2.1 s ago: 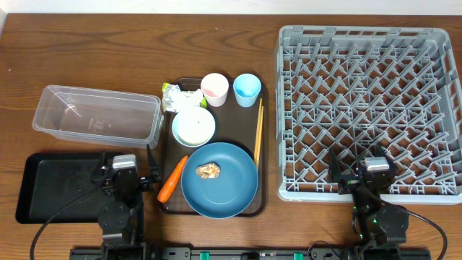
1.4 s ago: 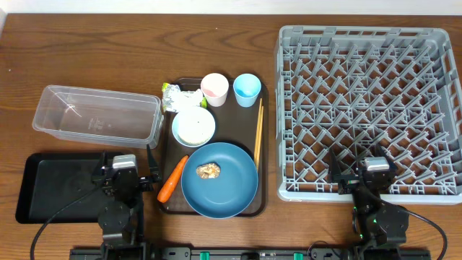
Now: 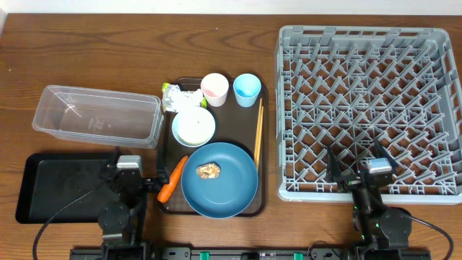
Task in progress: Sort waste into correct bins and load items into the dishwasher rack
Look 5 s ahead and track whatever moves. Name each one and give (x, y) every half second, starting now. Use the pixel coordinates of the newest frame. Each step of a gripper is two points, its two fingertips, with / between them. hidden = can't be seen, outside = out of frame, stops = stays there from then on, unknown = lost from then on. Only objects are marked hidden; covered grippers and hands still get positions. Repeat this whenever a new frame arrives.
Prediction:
pink cup: (214, 89) (214, 89) (214, 89) (214, 89) (214, 89) (214, 89) (214, 90) (214, 90) (218, 88) (227, 87) (245, 98)
robot's left gripper: (121, 147)/(160, 147) (123, 129)/(163, 130) (151, 86)/(183, 86) (181, 67)/(215, 70) (190, 79)/(215, 80) (199, 85)/(207, 85) (200, 87)/(206, 87) (202, 87)/(204, 87) (201, 91)/(201, 91) (215, 80)/(216, 80) (237, 93)/(238, 93)
robot's right gripper: (330, 148)/(371, 141) (326, 131)/(363, 122) (305, 105)/(336, 103) (315, 105)/(348, 108) (316, 113)/(350, 118) (316, 113)/(350, 118) (316, 113)/(350, 118) (316, 113)/(350, 118) (316, 113)/(350, 118) (299, 106)/(326, 101) (279, 118)/(282, 86)

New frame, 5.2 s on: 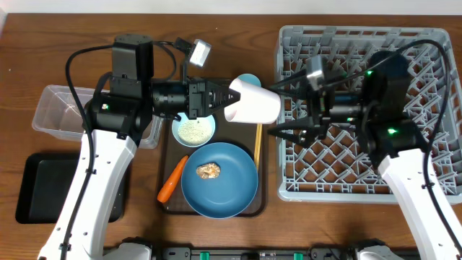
pink cup: (252, 102) (253, 101) (273, 86) (332, 71) (386, 99) (401, 136) (388, 145) (385, 149) (383, 153) stops
robot's left gripper: (240, 95)/(240, 95) (241, 97)/(242, 97) (240, 91)/(244, 96) (234, 85)/(239, 91) (231, 85)/(237, 92) (231, 85)/(237, 92) (231, 85)/(237, 92) (231, 85)/(237, 92) (229, 82)/(236, 89) (215, 75)/(235, 80) (222, 81)/(239, 84)
robot's right gripper: (268, 128)/(267, 92) (259, 126)/(258, 103) (267, 112)/(267, 91) (344, 75)/(352, 71) (383, 125)/(398, 137) (390, 144)/(407, 158) (385, 145)/(400, 158) (385, 144)/(402, 157) (373, 142)/(403, 165) (381, 102)/(406, 122) (354, 103)/(378, 115)

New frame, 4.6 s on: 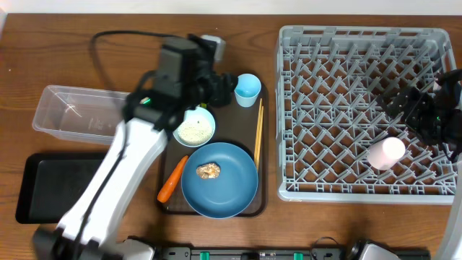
light blue cup: (247, 90) (247, 90) (242, 95) (243, 95) (245, 95) (247, 95) (246, 95) (255, 87) (356, 90) (410, 118) (433, 146)
robot's left gripper: (218, 74)/(238, 79) (222, 83)/(239, 87) (226, 92)/(233, 93) (231, 92)/(232, 92) (226, 75)/(226, 75) (240, 90)/(240, 91) (239, 92)/(239, 92) (239, 89)/(239, 92) (238, 82)/(240, 86) stops
robot's right gripper: (379, 99)/(401, 117) (349, 104)/(374, 115) (347, 105)/(374, 116) (349, 105)/(381, 117) (310, 101)/(331, 89) (263, 113)/(273, 82) (247, 116)/(253, 91) (251, 109)/(258, 90) (350, 101)/(370, 100) (427, 131)/(444, 146) (427, 145)/(440, 161)

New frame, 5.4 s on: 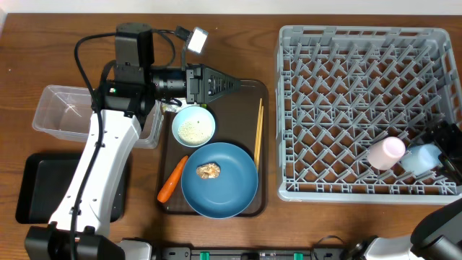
light blue bowl of rice: (193, 126) (193, 126) (193, 126) (193, 126) (193, 126) (193, 126) (190, 123) (186, 119) (143, 141) (100, 162) (84, 173)
robot's left gripper: (236, 80)/(240, 84) (211, 96)/(223, 94) (181, 111)/(196, 110) (184, 122)/(210, 123) (198, 116)/(214, 117) (210, 125)/(218, 125) (212, 126)/(212, 126) (209, 114)/(210, 114) (136, 119)/(137, 118) (86, 145)/(86, 145) (77, 157)/(77, 156)
robot's right gripper: (418, 141)/(439, 169) (419, 82)/(446, 107) (336, 86)/(369, 89) (321, 89)/(356, 91) stops

